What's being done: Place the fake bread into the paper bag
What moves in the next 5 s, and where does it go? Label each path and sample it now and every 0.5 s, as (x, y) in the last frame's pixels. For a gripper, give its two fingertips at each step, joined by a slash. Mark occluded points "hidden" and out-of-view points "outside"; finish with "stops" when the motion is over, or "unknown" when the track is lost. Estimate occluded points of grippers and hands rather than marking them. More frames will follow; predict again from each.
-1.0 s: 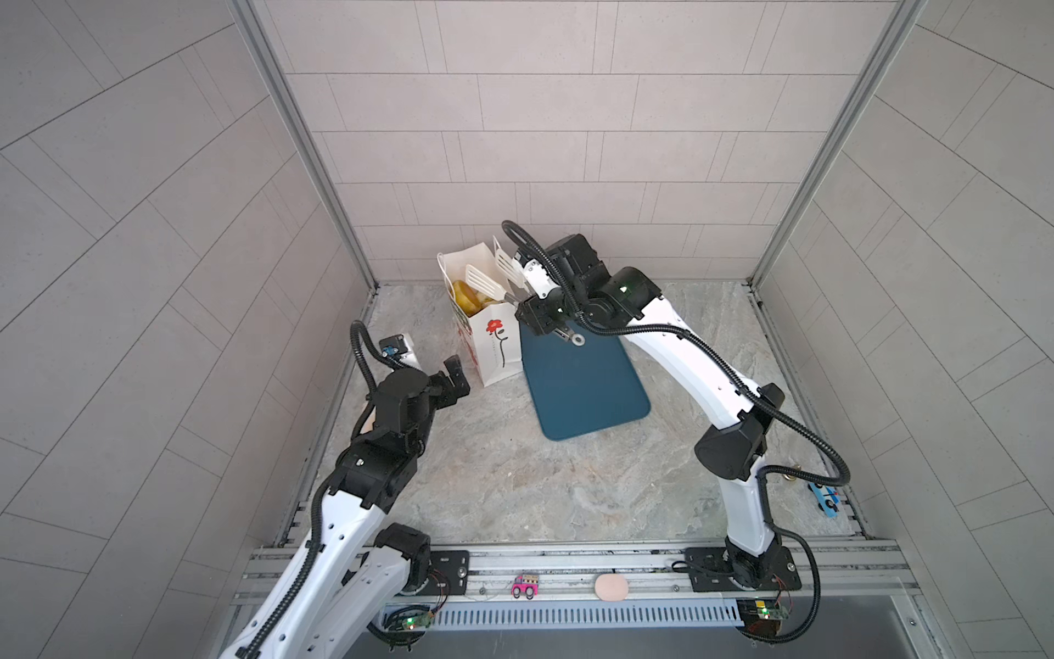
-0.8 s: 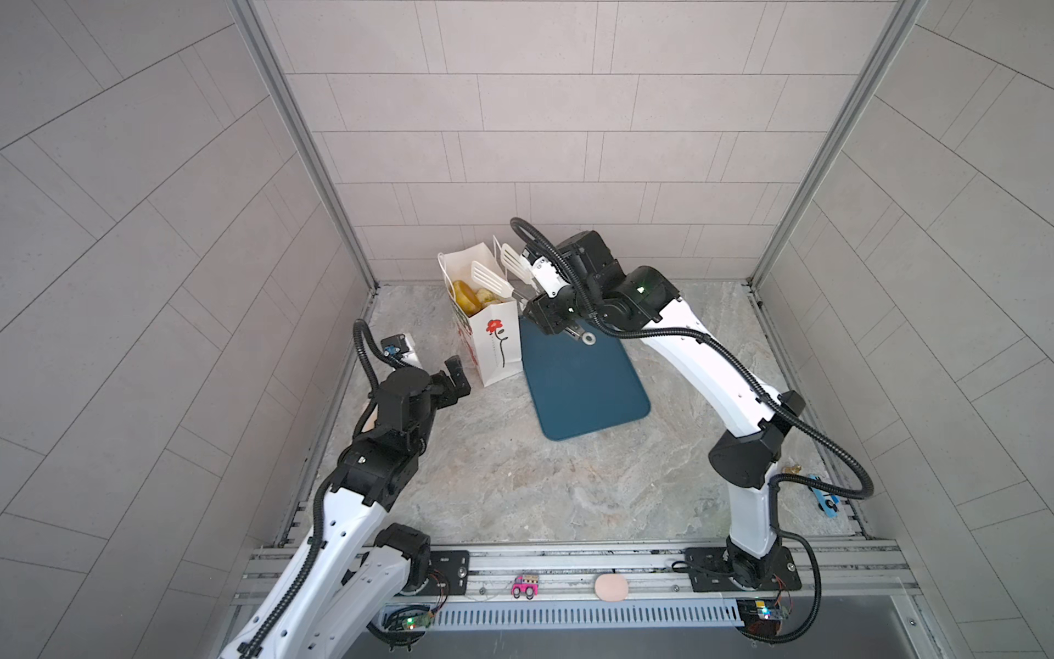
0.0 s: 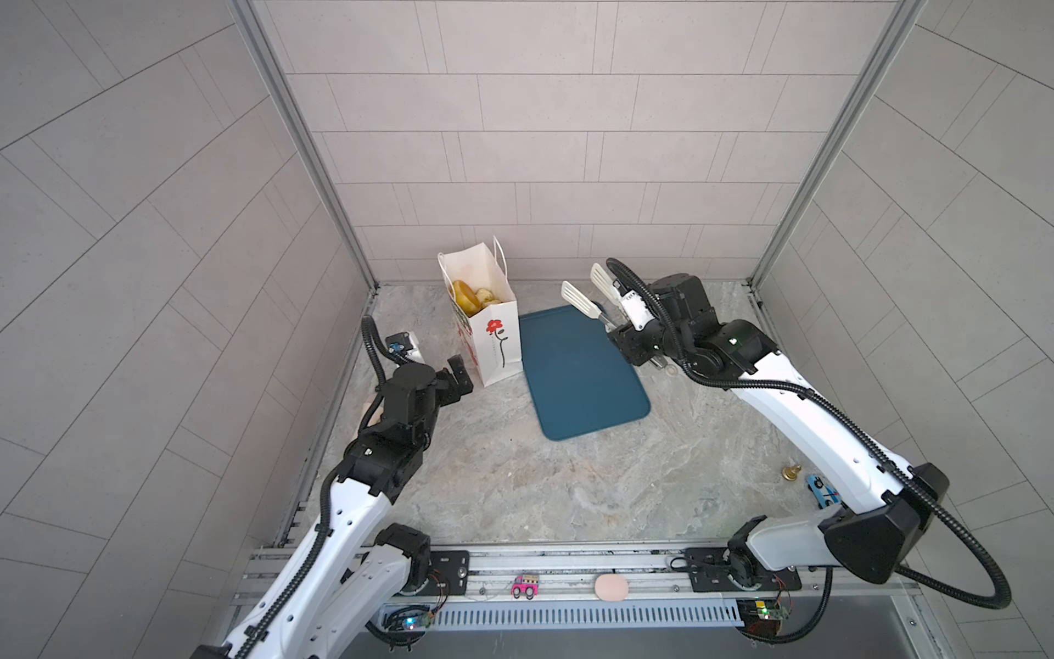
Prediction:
metal tongs with white tips: (616, 316) (660, 341) (677, 362) (675, 370) (670, 374) stops
left gripper: (415, 364)/(456, 358) (415, 364)/(456, 358) (413, 364)/(455, 358) (410, 363)/(451, 356) (408, 362)/(450, 356) (408, 362)/(450, 356) (408, 362)/(450, 356) (408, 362)/(450, 358) (402, 368)/(447, 361) (393, 386)/(449, 377) (387, 398)/(451, 388)
right gripper: (613, 331)/(634, 320) (654, 351)/(675, 344) (669, 367)/(688, 362) (665, 373)/(685, 370) (662, 377)/(682, 374) (659, 378)/(685, 374) (657, 376)/(691, 372) (655, 376)/(695, 372) (667, 372)/(709, 369) (673, 375)/(717, 373) (677, 377)/(724, 376)

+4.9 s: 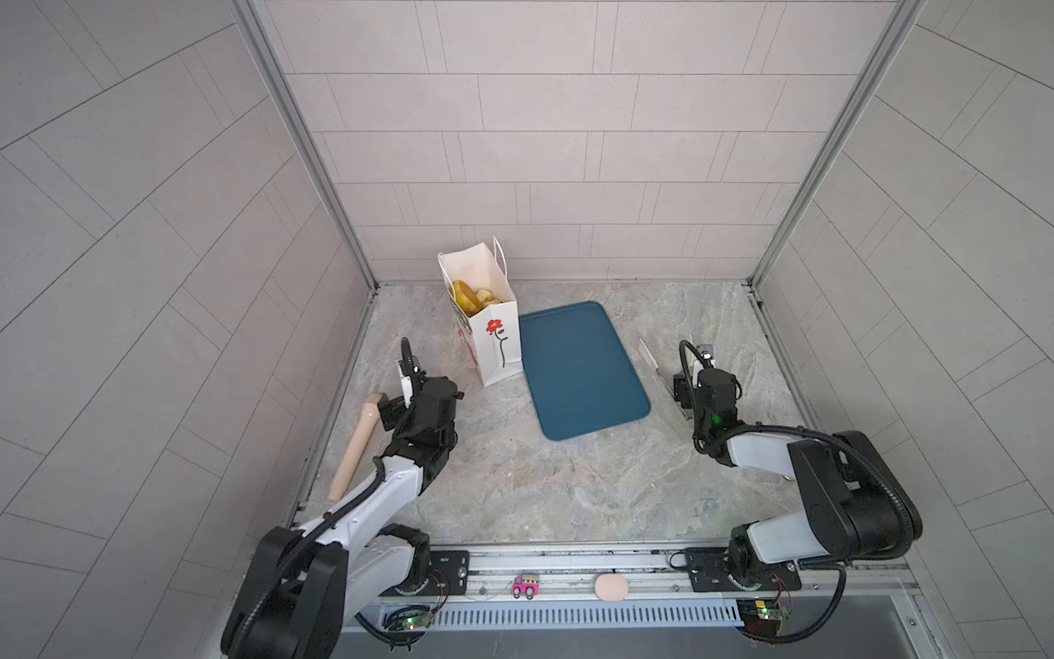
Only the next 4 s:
left gripper: (385, 400)/(451, 390) (395, 388)/(451, 378) (394, 380)/(446, 369) stops

